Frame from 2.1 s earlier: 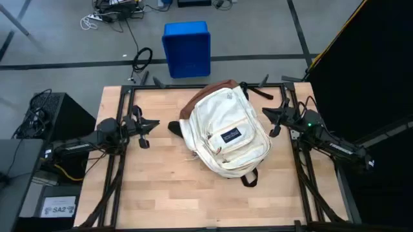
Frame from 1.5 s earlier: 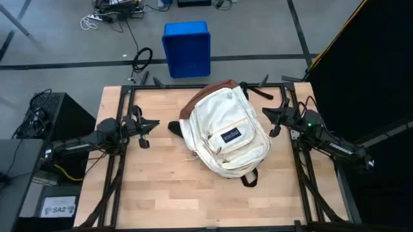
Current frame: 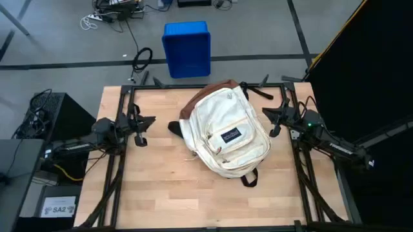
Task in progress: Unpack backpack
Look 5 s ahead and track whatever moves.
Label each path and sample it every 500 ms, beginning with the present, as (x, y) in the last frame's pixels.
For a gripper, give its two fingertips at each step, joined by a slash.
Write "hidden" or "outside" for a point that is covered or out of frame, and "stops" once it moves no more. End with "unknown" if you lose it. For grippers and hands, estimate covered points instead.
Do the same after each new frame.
white and brown backpack: (224, 130) (224, 130) (224, 130) (224, 130) (224, 130) (224, 130) (224, 130) (226, 129) (222, 132) (220, 139) (220, 141)
left gripper: (156, 117)/(156, 119) (168, 121)/(168, 124) (180, 125)/(180, 129) (186, 136)/(184, 142) (193, 145)/(185, 159) (194, 141)/(186, 157) (192, 138)/(185, 154) (192, 139)/(190, 146) (189, 146)/(188, 149) (191, 161)/(191, 163) (194, 162)/(194, 165)
right gripper: (262, 108)/(262, 111) (262, 108)/(262, 111) (262, 108)/(262, 111) (262, 108)/(262, 111) (262, 108)/(262, 111) (262, 108)/(262, 111) (262, 108)/(262, 111) (262, 108)/(262, 110) (262, 108)/(262, 110) (264, 107)/(263, 109) (264, 119)/(264, 121)

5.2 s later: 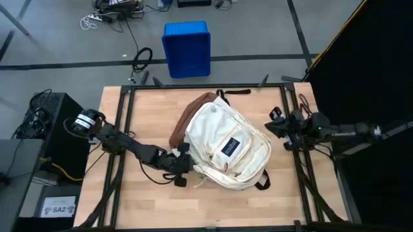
white and brown backpack: (219, 142) (220, 135) (221, 131) (222, 130) (222, 129) (220, 128) (219, 128) (219, 128) (219, 127) stops
left gripper: (196, 163)/(195, 166) (201, 153)/(200, 155) (202, 151)/(201, 153) (203, 151)/(202, 153) (203, 150)/(202, 152) (200, 149)/(199, 152) (197, 149)/(196, 151) (200, 148)/(200, 150) stops
right gripper: (265, 124)/(265, 126) (224, 157)/(226, 161) (204, 170)/(206, 176) (208, 165)/(208, 170) (210, 162)/(210, 166) (212, 161)/(212, 163) (216, 164)/(216, 168) (216, 169)/(216, 175) (220, 164)/(219, 172) (220, 162)/(219, 168) (219, 160)/(218, 164)

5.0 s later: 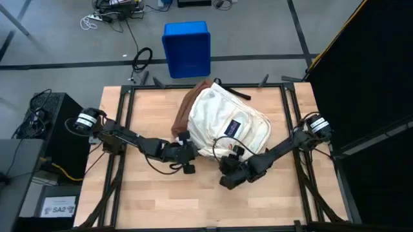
white and brown backpack: (219, 124) (217, 124) (215, 124) (215, 124) (214, 124) (204, 128) (196, 145) (192, 151) (197, 139) (200, 134) (201, 131)
left gripper: (203, 149)/(202, 151) (203, 152)/(201, 156) (202, 157)/(206, 167) (206, 158)/(210, 166) (210, 156)/(212, 159) (201, 159)/(202, 162) (190, 177)/(190, 179) (187, 181)/(185, 184) (185, 159)/(184, 162) (186, 152)/(185, 155) (187, 151)/(185, 154)
right gripper: (219, 160)/(218, 164) (219, 159)/(218, 162) (218, 159)/(217, 161) (217, 159)/(217, 162) (217, 160)/(217, 163) (228, 164)/(228, 166) (241, 159)/(239, 162) (226, 153)/(226, 155) (220, 166)/(219, 168) (217, 177)/(217, 180) (218, 178)/(218, 182)

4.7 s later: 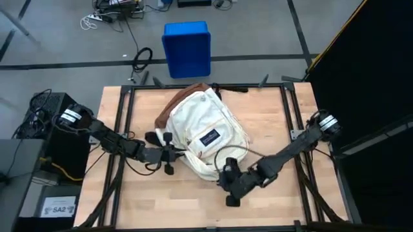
left gripper: (187, 151)/(185, 154) (187, 150)/(186, 154) (187, 150)/(186, 153) (187, 150)/(186, 153) (187, 150)/(186, 154) (187, 148)/(186, 156) (194, 161)/(193, 173) (200, 164)/(199, 174) (205, 163)/(204, 169) (209, 161)/(208, 165) (204, 166)/(203, 169)
right gripper: (217, 181)/(217, 184) (219, 176)/(219, 181) (219, 170)/(218, 175) (216, 165)/(216, 168) (216, 163)/(215, 165) (216, 162)/(215, 165) (216, 162)/(215, 165) (216, 162)/(216, 165) (217, 162)/(216, 165) (218, 162)/(217, 164) (224, 160)/(223, 163)

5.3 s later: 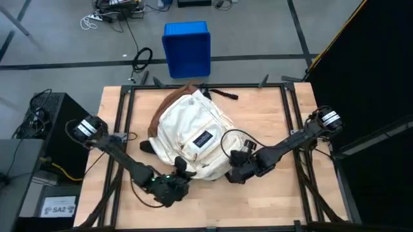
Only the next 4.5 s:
white and brown backpack: (194, 133) (187, 139) (183, 133) (190, 132) (200, 131) (203, 131) (204, 130) (204, 130) (201, 133) (197, 136)
left gripper: (196, 173)/(196, 175) (187, 177)/(186, 179) (179, 169)/(178, 172) (175, 160)/(174, 163) (179, 154)/(177, 157) (188, 155)/(185, 161) (198, 161)/(196, 170) (208, 167)/(207, 179) (203, 168)/(207, 178) (197, 169)/(207, 177)
right gripper: (230, 158)/(229, 160) (234, 146)/(234, 149) (235, 159)/(235, 162) (228, 179)/(227, 181) (222, 179)/(221, 182) (220, 175)/(219, 178) (218, 171)/(217, 174) (217, 168)/(216, 171) (221, 168)/(220, 171) (225, 168)/(225, 170)

